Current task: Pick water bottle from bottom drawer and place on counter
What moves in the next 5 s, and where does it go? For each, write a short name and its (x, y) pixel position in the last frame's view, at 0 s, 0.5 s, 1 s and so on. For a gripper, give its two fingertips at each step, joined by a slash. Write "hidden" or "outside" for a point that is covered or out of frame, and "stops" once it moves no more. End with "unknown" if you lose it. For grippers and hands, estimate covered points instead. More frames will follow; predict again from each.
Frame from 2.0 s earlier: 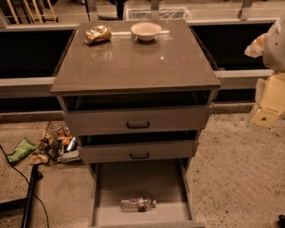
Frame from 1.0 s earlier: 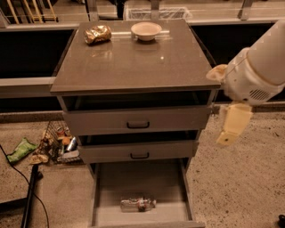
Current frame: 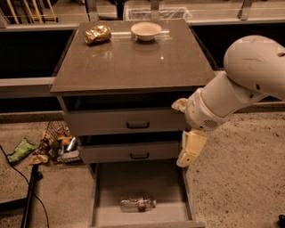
robot gripper: (172, 106)/(180, 165) (166, 125)/(172, 180) (157, 142)/(161, 192) (150, 154)/(150, 199) (147, 156)/(147, 200) (138, 168)/(137, 207) (130, 178)/(127, 215) (125, 181)/(123, 217) (124, 182)/(122, 217) (125, 185)/(125, 220) (126, 189)/(128, 223)

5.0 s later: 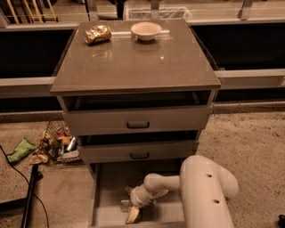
clear plastic water bottle: (138, 205) (138, 205) (138, 205) (142, 201) (145, 197) (151, 193) (164, 191) (165, 192) (170, 188) (177, 180) (183, 171)
robot gripper: (126, 189)/(128, 223) (125, 196)/(127, 218) (125, 199)/(127, 215) (128, 196)/(131, 211) (131, 193)/(136, 208) (138, 191)/(142, 205) (150, 188)/(155, 205) (151, 190)/(157, 207) (155, 185)/(163, 203) (162, 176)/(170, 196) (167, 167)/(177, 189)

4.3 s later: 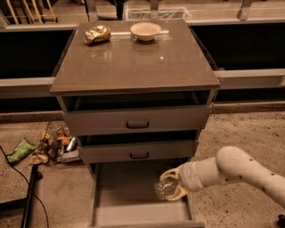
clear plastic water bottle: (175, 183) (181, 174) (187, 164) (195, 147) (207, 114) (209, 109) (206, 91) (192, 60) (181, 49) (169, 48) (159, 48)
robot gripper: (160, 179)/(168, 199) (165, 170)/(175, 191) (170, 161)/(182, 184) (176, 145)/(189, 168) (185, 115)/(199, 135) (187, 110)/(202, 131) (183, 94)/(196, 113) (169, 61)/(185, 83) (160, 51)/(175, 72) (150, 51)/(165, 69) (142, 50)/(158, 67)

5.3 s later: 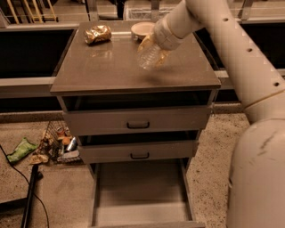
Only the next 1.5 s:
clear plastic water bottle: (154, 49) (149, 50) (145, 51) (142, 51)
robot gripper: (138, 50)/(156, 65) (134, 52)/(153, 65) (130, 51)/(149, 66) (126, 51)/(146, 66)

